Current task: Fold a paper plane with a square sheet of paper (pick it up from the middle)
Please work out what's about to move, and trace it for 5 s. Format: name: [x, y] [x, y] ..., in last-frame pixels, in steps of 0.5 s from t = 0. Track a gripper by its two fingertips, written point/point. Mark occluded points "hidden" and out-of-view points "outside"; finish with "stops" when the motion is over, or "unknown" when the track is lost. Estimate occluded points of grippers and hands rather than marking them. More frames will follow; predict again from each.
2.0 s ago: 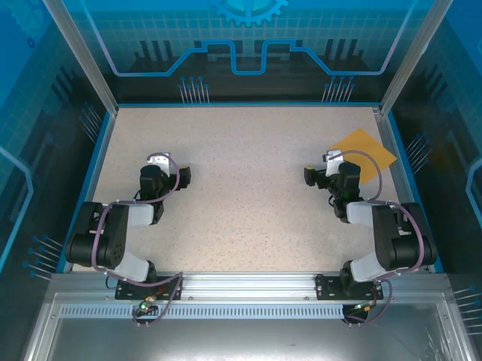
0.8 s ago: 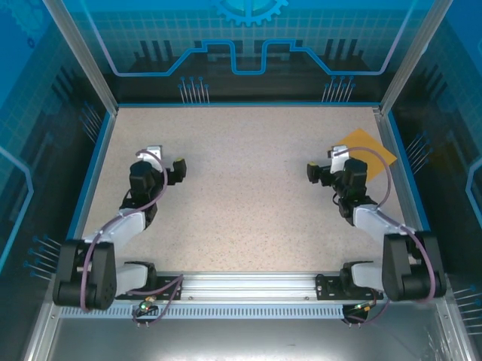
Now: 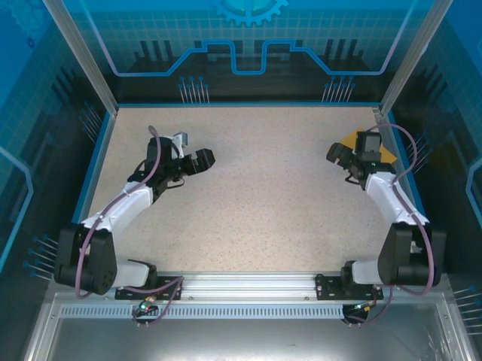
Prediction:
orange square paper sheet: [362, 155] [362, 155] [362, 155] [360, 155] [356, 155] [332, 159] [307, 176] [296, 184] [288, 191] [281, 196] [269, 199]
robot's left gripper: [194, 163]/[213, 156] [208, 165]/[226, 159] [211, 164]/[229, 158] [211, 167]/[229, 161] [211, 169]/[229, 163] [209, 173]/[228, 168] [206, 175]/[225, 170] [203, 179]/[221, 175] [204, 182]/[222, 178] stops
robot's right gripper: [335, 153]/[359, 165] [343, 147]/[363, 162] [338, 150]/[356, 166] [334, 152]/[353, 166] [324, 154]/[344, 165] [304, 160]/[325, 169] [281, 179]/[304, 185] [257, 213]/[282, 214] [273, 192]/[298, 201] [269, 192]/[293, 199] [252, 202]/[277, 199]

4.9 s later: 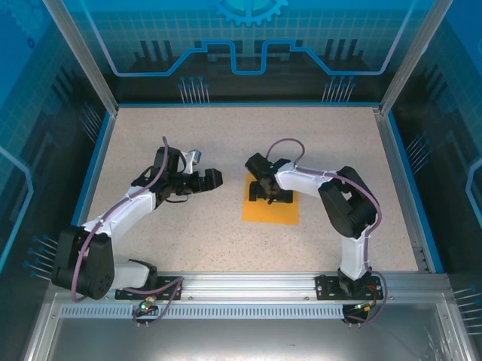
orange square paper sheet: [271, 198] [262, 202] [262, 202] [262, 202] [261, 200] [262, 198] [258, 196] [241, 194] [243, 203] [252, 210] [254, 211]
robot's left gripper: [205, 184]/[223, 180] [204, 186]/[222, 181] [204, 186]/[222, 182] [204, 189]/[222, 184] [204, 189]/[222, 185] [204, 190]/[222, 185] [203, 191]/[222, 186] [186, 181]/[206, 175] [200, 186]/[219, 179] [220, 191]/[237, 185] [233, 197]/[244, 193]
robot's right gripper: [258, 197]/[283, 199] [250, 205]/[274, 200] [250, 204]/[274, 198] [250, 205]/[273, 199] [250, 204]/[270, 199] [254, 201]/[266, 198] [255, 200]/[260, 199] [230, 187]/[234, 187] [246, 202]/[250, 203] [255, 208]/[259, 209] [257, 213]/[261, 213]

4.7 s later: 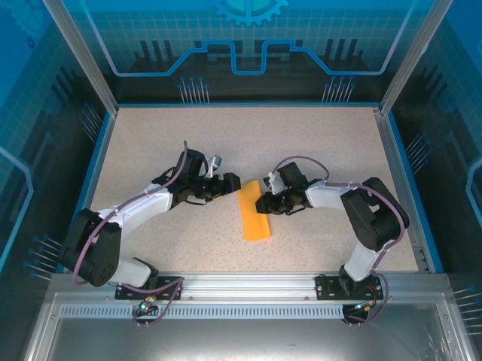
robot's left gripper: [226, 193]/[241, 187] [239, 201]/[246, 199] [243, 210]/[247, 209] [243, 212]/[246, 211] [244, 210]/[247, 210] [243, 211]/[247, 210] [242, 203]/[246, 203] [234, 201]/[238, 201] [230, 205]/[234, 204] [232, 204]/[237, 203] [238, 207]/[242, 206]
robot's right gripper: [256, 210]/[260, 211] [256, 213]/[261, 213] [256, 213]/[262, 213] [255, 210]/[262, 210] [256, 202]/[265, 201] stops

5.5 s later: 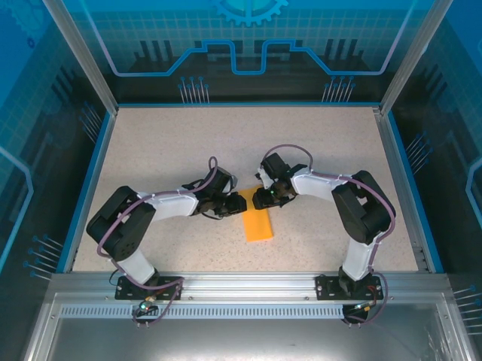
robot's right gripper: [257, 206]/[267, 204] [257, 206]/[267, 204] [257, 206]/[267, 204] [262, 202]/[273, 200] [260, 210]/[263, 210] [262, 213]/[265, 213] [265, 214]/[268, 214] [261, 208]/[264, 208] [263, 207]/[266, 208] [260, 200]/[263, 200] [266, 197]/[269, 198]

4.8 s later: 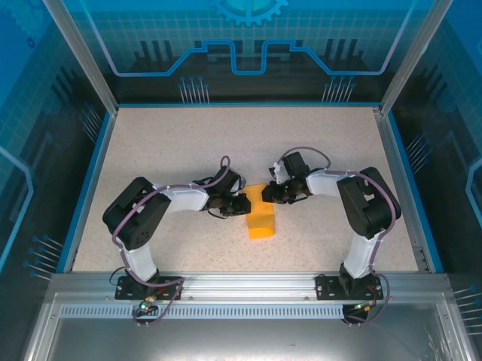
robot's right gripper: [263, 199]/[266, 200] [268, 192]/[271, 193] [261, 189]/[264, 189] [265, 186]/[268, 187] [266, 186]/[269, 187] [264, 214]/[267, 214] [265, 219]/[268, 218] [265, 231]/[269, 231] [256, 229]/[259, 229] [257, 236]/[260, 235] [260, 248]/[263, 247]

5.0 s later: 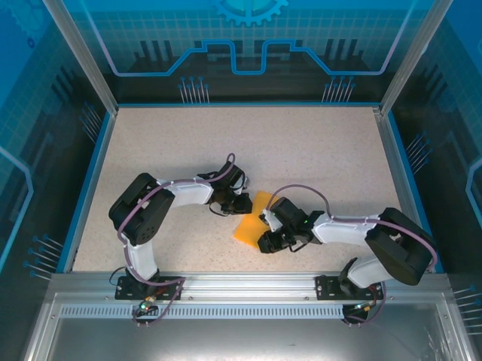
robot's left gripper: [246, 212]/[249, 212] [247, 212]/[249, 212] [246, 212]/[249, 212] [246, 212]/[249, 212] [247, 212]/[249, 212] [247, 212]/[249, 212] [245, 210]/[249, 210] [236, 202]/[248, 200] [234, 236]/[247, 230] [239, 236]/[247, 232] [244, 230]/[245, 230]
robot's right gripper: [260, 248]/[263, 247] [256, 244]/[259, 244] [255, 248]/[258, 247] [258, 232]/[262, 232] [263, 210]/[267, 211] [269, 206]/[272, 207] [271, 198]/[274, 199] stops

